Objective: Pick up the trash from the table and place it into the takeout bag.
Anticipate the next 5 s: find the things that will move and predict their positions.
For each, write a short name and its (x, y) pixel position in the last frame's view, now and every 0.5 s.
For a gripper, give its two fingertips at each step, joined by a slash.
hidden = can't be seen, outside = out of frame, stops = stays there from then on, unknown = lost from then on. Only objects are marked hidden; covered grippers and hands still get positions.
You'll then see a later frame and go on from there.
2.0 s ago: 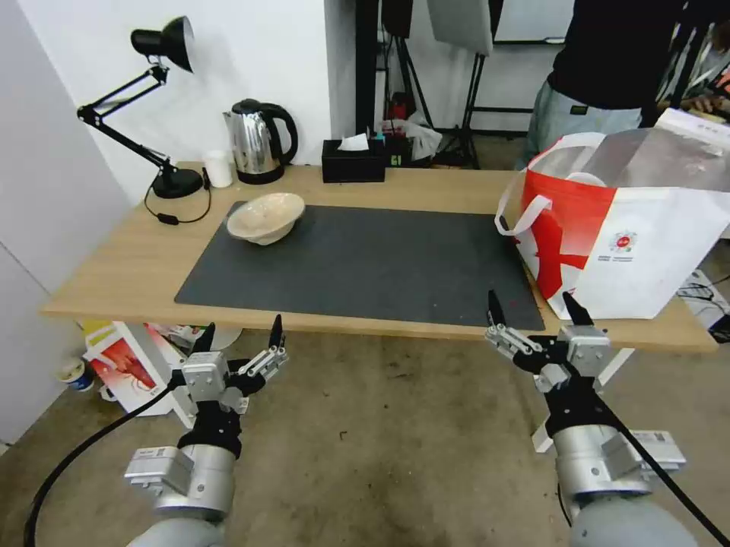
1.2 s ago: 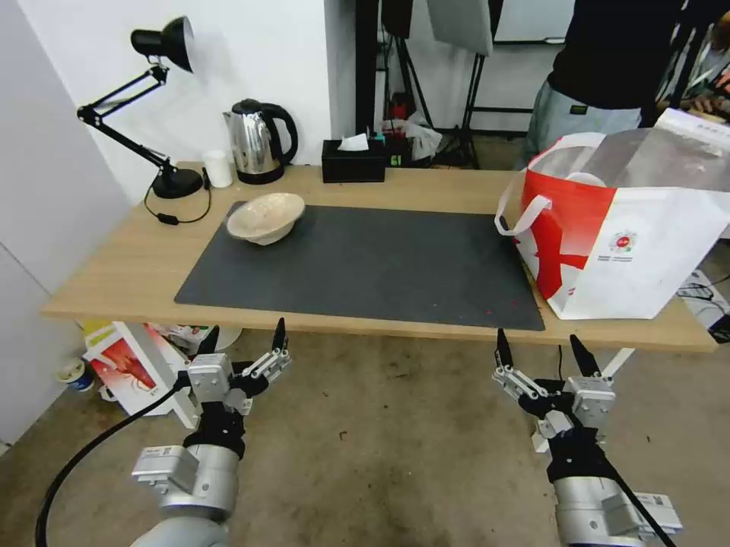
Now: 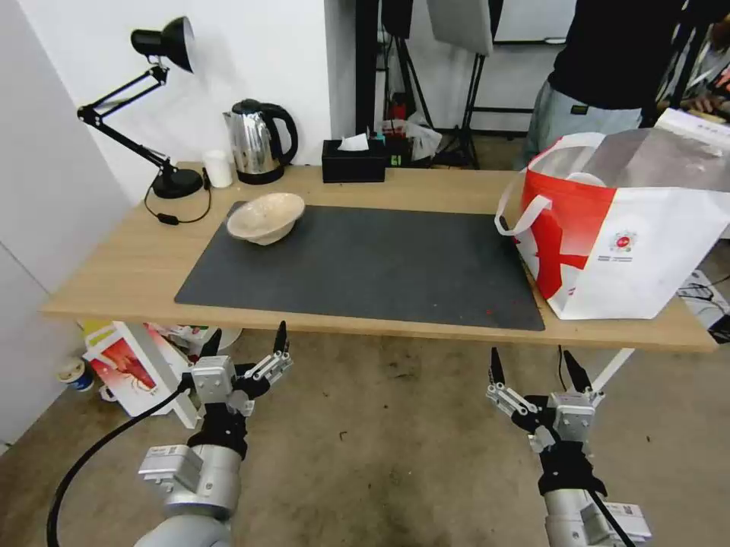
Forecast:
robot's left gripper: (223, 332)/(283, 324) (221, 332)/(281, 324) (212, 327)/(273, 317) (191, 297)/(251, 285) (189, 284)/(246, 271) (190, 271)/(238, 250) (217, 244)/(241, 204) (225, 248)/(246, 209) (225, 240)/(247, 203) (229, 243)/(250, 207) (231, 245)/(253, 211)

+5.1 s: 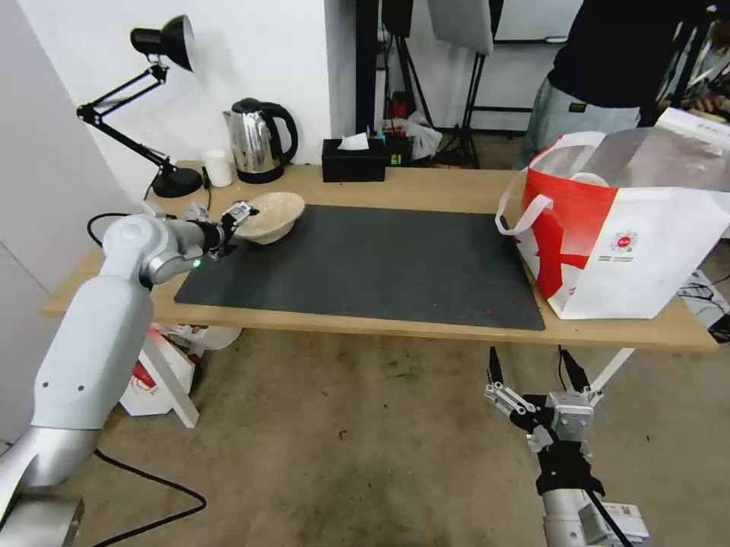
beige bowl: (266, 218) (266, 218) (266, 217) (267, 217) (267, 217) (268, 215) (269, 214) (265, 182) (281, 127) (344, 62) (444, 27)
robot's left gripper: (232, 246)/(254, 212) (245, 242)/(265, 208) (242, 241)/(261, 208) (240, 237)/(261, 205) (242, 234)/(260, 207) (241, 228)/(247, 218) (240, 224)/(240, 224) (228, 204)/(228, 204) (241, 139)/(241, 139) (270, 87)/(270, 86) (358, 25)/(359, 25)

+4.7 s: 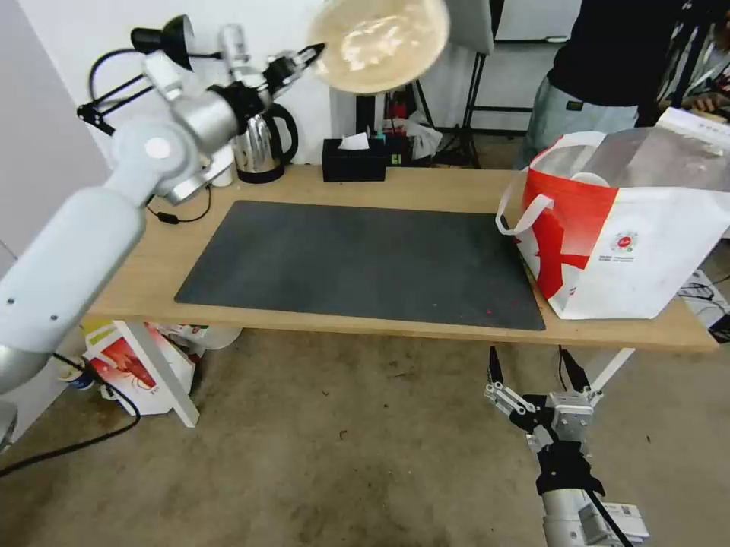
beige bowl: (379, 36) (488, 20) (561, 47) (595, 97) (607, 132) (600, 152) hidden hidden hidden hidden hidden
robot's left gripper: (283, 69)/(283, 69) (428, 3)/(428, 3) (504, 43)/(504, 43) (554, 94)/(555, 94) (566, 123)/(567, 123) (563, 140)/(564, 140) (574, 142)/(576, 143) (568, 138)/(595, 149) (559, 90)/(612, 102) (379, 34)/(425, 54) (212, 118)/(267, 141)

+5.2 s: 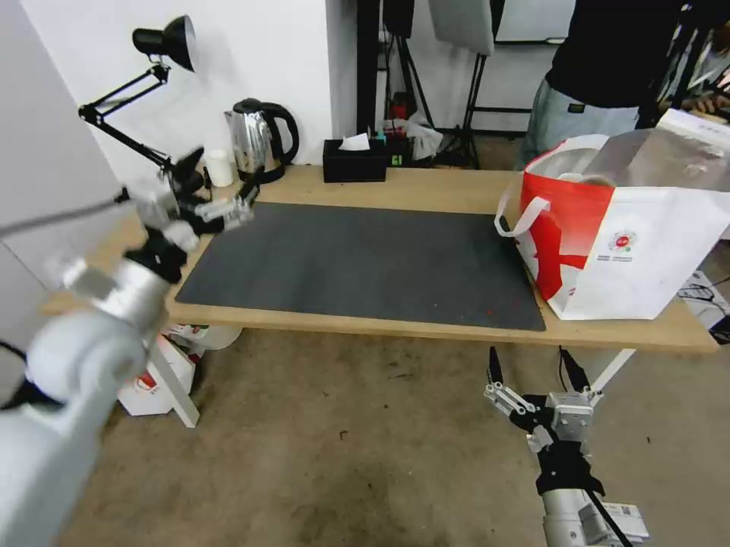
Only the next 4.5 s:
robot's left gripper: (204, 156)/(262, 173) (204, 249)/(266, 257) (219, 304)/(279, 308) (214, 326)/(273, 327) (218, 337)/(276, 337) (226, 338)/(283, 340) (220, 339)/(277, 339) stops

